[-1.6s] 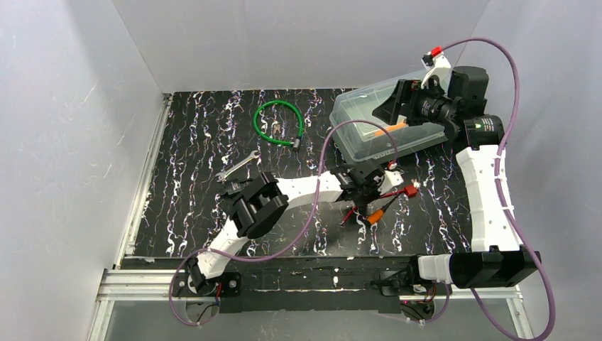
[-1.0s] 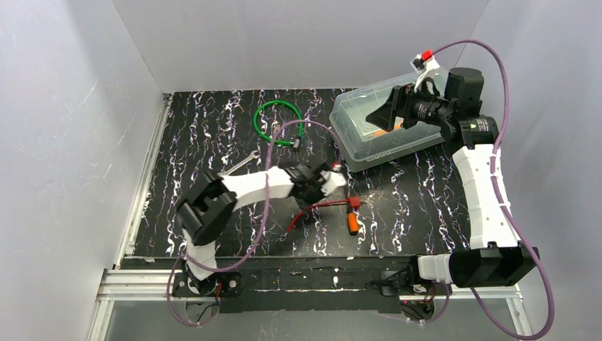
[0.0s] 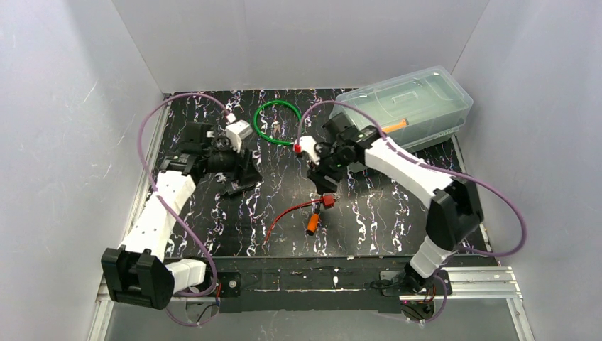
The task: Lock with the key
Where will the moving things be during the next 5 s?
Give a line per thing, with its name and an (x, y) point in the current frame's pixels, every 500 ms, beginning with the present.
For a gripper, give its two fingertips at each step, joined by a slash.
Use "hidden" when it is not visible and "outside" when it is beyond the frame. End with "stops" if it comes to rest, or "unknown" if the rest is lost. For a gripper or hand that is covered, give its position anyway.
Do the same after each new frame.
red cable lock: (302, 209) (302, 209) (302, 209) (301, 205) (300, 201) (300, 200) (300, 200) (300, 200) (303, 193) (294, 168) (286, 186)
robot's left gripper: (253, 169)/(261, 177) (247, 170)/(255, 176) (246, 173)/(257, 182) (246, 174)/(257, 183) (244, 170)/(258, 181) (242, 163)/(257, 174) (242, 166)/(256, 176) (242, 170)/(257, 180) (242, 170)/(257, 179) (242, 165)/(256, 175) (264, 180)/(270, 190)
robot's right gripper: (318, 194)/(321, 176) (308, 198)/(310, 183) (311, 204)/(312, 190) (312, 202)/(312, 193) (311, 185)/(311, 185) (312, 186)/(312, 179) (315, 196)/(315, 186) (315, 197)/(315, 193) (318, 188)/(318, 188) (313, 166)/(313, 166) (303, 181)/(303, 181)

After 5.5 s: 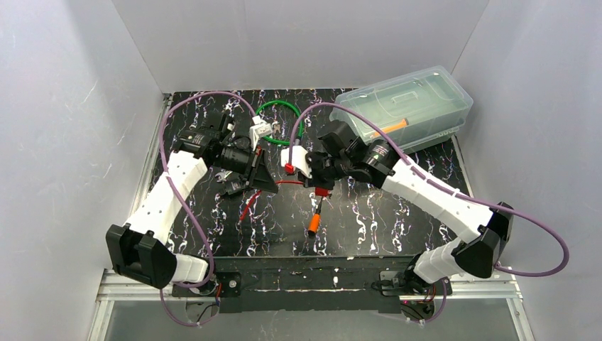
red cable lock: (286, 190) (273, 195) (275, 199) (276, 198) (277, 196) (280, 193) (280, 192) (281, 190) (285, 174) (286, 155) (289, 147)
robot's left gripper: (278, 188)/(278, 188) (267, 192)/(267, 192) (269, 196)/(269, 196) (271, 194)/(271, 194) (273, 189)/(273, 189) (261, 173)/(265, 192) (240, 175)/(244, 193) (243, 188)/(244, 193) (260, 185)/(260, 185) (279, 161)/(279, 161) (283, 152)/(283, 152)
robot's right gripper: (304, 185)/(304, 184) (313, 191)/(314, 161) (317, 217)/(311, 189) (314, 215)/(307, 193) (310, 212)/(308, 206) (314, 213)/(312, 207) (315, 211)/(313, 204) (315, 210)/(313, 204) (309, 200)/(308, 194) (290, 182)/(290, 177) (287, 179)/(287, 174)

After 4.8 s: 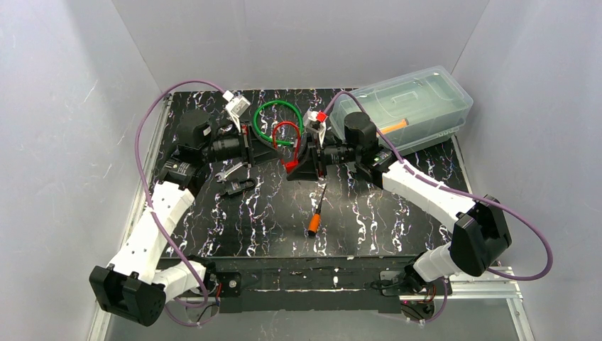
red cable lock: (287, 144) (291, 150) (292, 153) (292, 157) (292, 158) (293, 160) (293, 162) (295, 159) (296, 152) (301, 134) (313, 112)
small silver key: hidden hidden hidden (297, 195) (296, 194) (293, 195) (291, 195) hidden hidden (288, 167) (294, 145)
robot's left gripper: (282, 153)/(282, 153) (284, 151)/(284, 151) (286, 158)/(286, 158) (287, 164)/(287, 164) (288, 168)/(288, 168) (289, 170)/(289, 170) (287, 166)/(287, 166) (288, 164)/(288, 164) (288, 163)/(288, 163) (274, 138)/(278, 143) (283, 144)/(286, 148)
robot's right gripper: (286, 178)/(287, 173) (287, 184)/(287, 179) (287, 186)/(287, 181) (290, 191)/(289, 186) (288, 189)/(288, 185) (289, 185)/(290, 172) (293, 192)/(292, 179) (288, 189)/(287, 182) (287, 183)/(287, 180) (290, 156)/(291, 154) (295, 138)/(295, 137)

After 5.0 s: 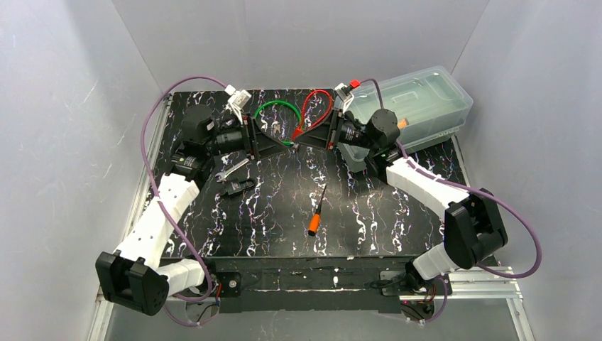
red cable lock: (313, 112) (313, 111) (311, 114) (312, 116) (313, 118) (313, 120) (313, 123) (314, 126) stops
small silver key: (294, 145) (294, 145) (294, 147) (295, 149) (296, 151) (297, 153) (298, 156) (298, 159) (299, 166) (299, 162) (299, 158)
robot's left gripper: (282, 143)/(286, 147) (288, 146)/(291, 149) (292, 146)/(294, 149) (294, 146)/(294, 146) (296, 150)/(296, 150) (296, 156)/(296, 156) (298, 159)/(298, 159) (297, 160)/(297, 160) (297, 164)/(297, 164) (295, 157)/(295, 157) (293, 157)/(295, 159)

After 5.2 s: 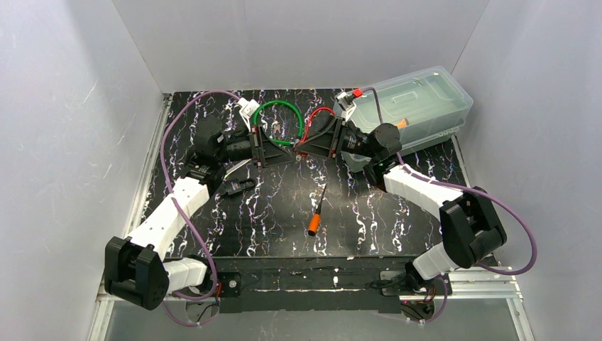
red cable lock: (315, 130) (315, 130) (315, 131) (314, 135) (312, 136) (316, 137) (317, 144) (311, 159) (310, 166) (309, 170) (305, 160)
small silver key: (300, 158) (302, 160) (303, 161) (301, 158) (299, 158) (302, 167) (307, 181) (309, 195) hidden hidden hidden
robot's right gripper: (297, 147)/(296, 144) (297, 147)/(295, 144) (295, 147)/(295, 145) (294, 141)/(294, 143) (294, 141)/(294, 144) (297, 150)/(298, 150) (304, 173)/(301, 167) (300, 191)/(297, 184) (301, 199)/(297, 192) (304, 205)/(296, 191) (305, 181)/(301, 171)

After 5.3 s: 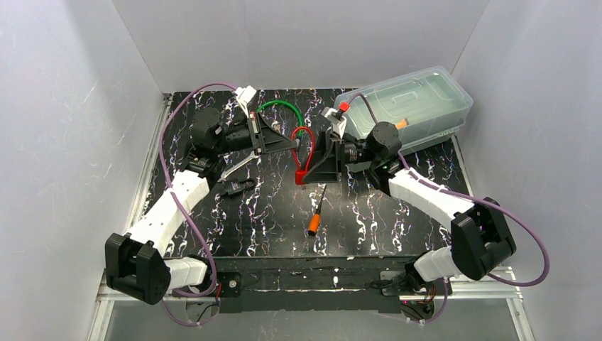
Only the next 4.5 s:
red cable lock: (303, 155) (303, 151) (301, 145) (305, 126) (309, 112) stops
small silver key: (303, 189) (303, 186) (303, 184) (300, 164) (298, 147) stops
robot's left gripper: (296, 144)/(296, 144) (293, 137)/(293, 137) (292, 135)/(292, 135) (275, 122)/(276, 121) (284, 138)/(286, 139) (292, 144)/(294, 144) stops
robot's right gripper: (302, 180)/(297, 171) (298, 173)/(295, 168) (296, 173)/(294, 170) (295, 145)/(294, 144) (295, 127)/(295, 127) (290, 130)/(290, 130) stops

